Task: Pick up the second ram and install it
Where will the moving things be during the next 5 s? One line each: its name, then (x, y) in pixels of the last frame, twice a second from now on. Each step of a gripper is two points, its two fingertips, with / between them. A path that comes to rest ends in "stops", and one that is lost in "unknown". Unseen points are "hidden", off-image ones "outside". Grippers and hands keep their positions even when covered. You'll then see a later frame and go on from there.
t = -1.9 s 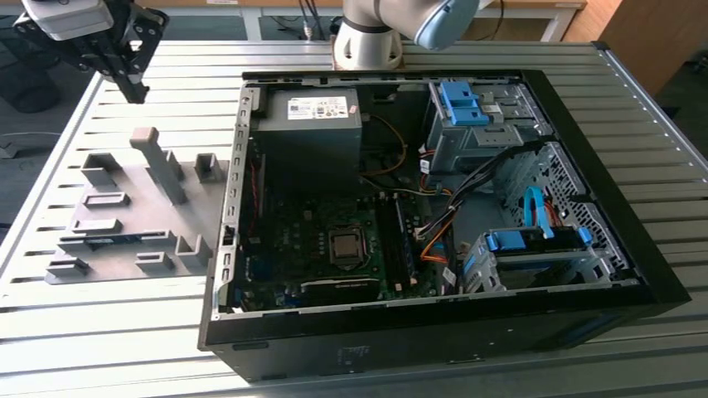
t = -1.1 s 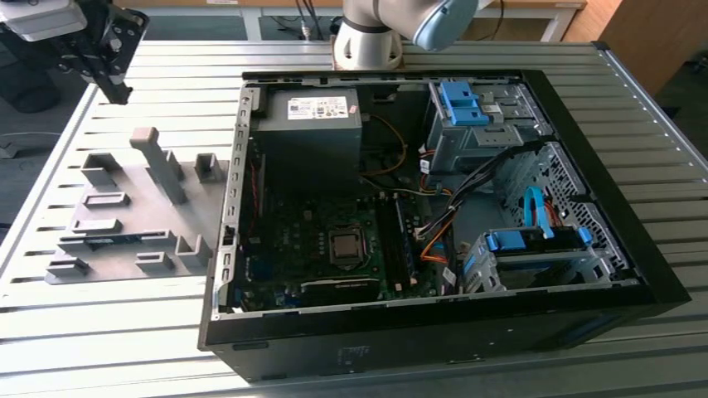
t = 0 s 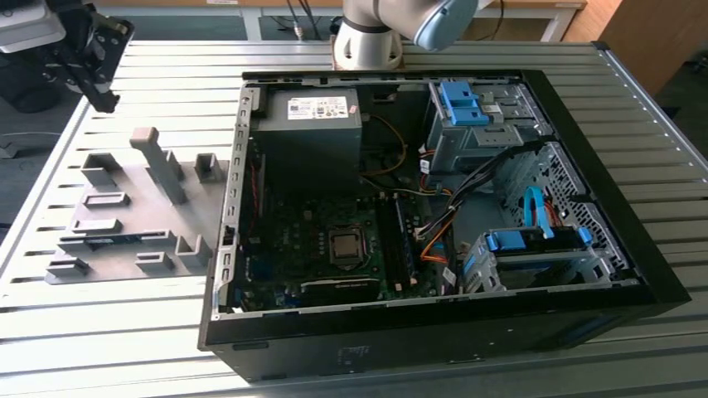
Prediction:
gripper: (110, 116)/(109, 116) (102, 123)/(102, 123) (96, 129)/(95, 129) (90, 132)/(89, 132) (73, 134)/(73, 134) (55, 141)/(55, 141) (43, 149)/(42, 149) stops

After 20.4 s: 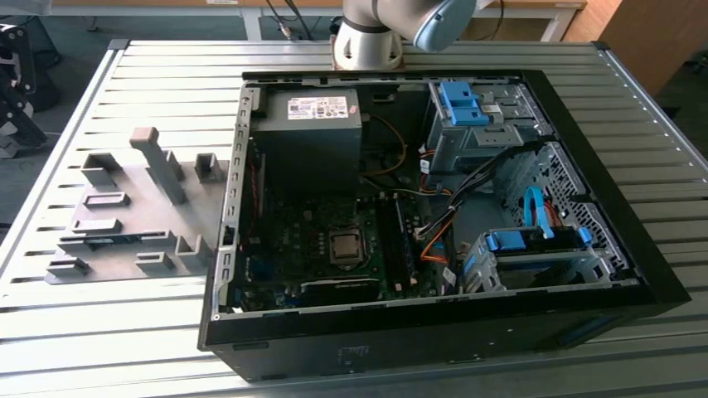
gripper: (37, 151)/(37, 151) (37, 151)/(37, 151) (37, 151)/(36, 151) (37, 151)/(37, 151) (37, 151)/(36, 151) (37, 151)/(36, 151) (36, 152)/(36, 152) (39, 156)/(39, 156) (44, 160)/(43, 161) (50, 160)/(44, 170) (54, 154)/(40, 177)

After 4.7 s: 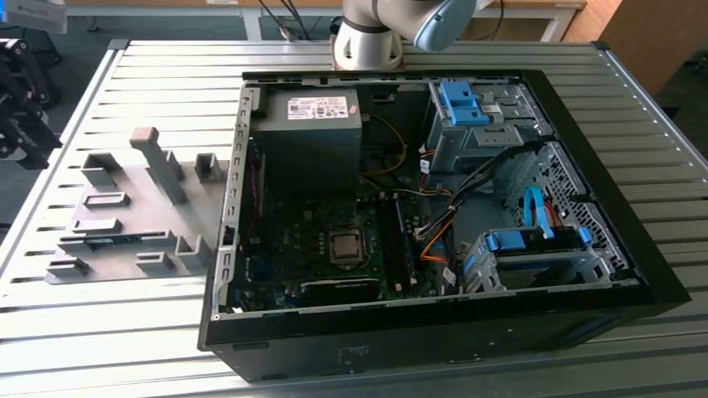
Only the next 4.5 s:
gripper: (52, 158)/(43, 174) (54, 154)/(40, 177) (54, 154)/(41, 177) (56, 157)/(42, 180) (58, 160)/(44, 183) (58, 160)/(44, 183) (58, 160)/(44, 183) (59, 161)/(45, 184) (63, 165)/(48, 188) (67, 171)/(52, 194)

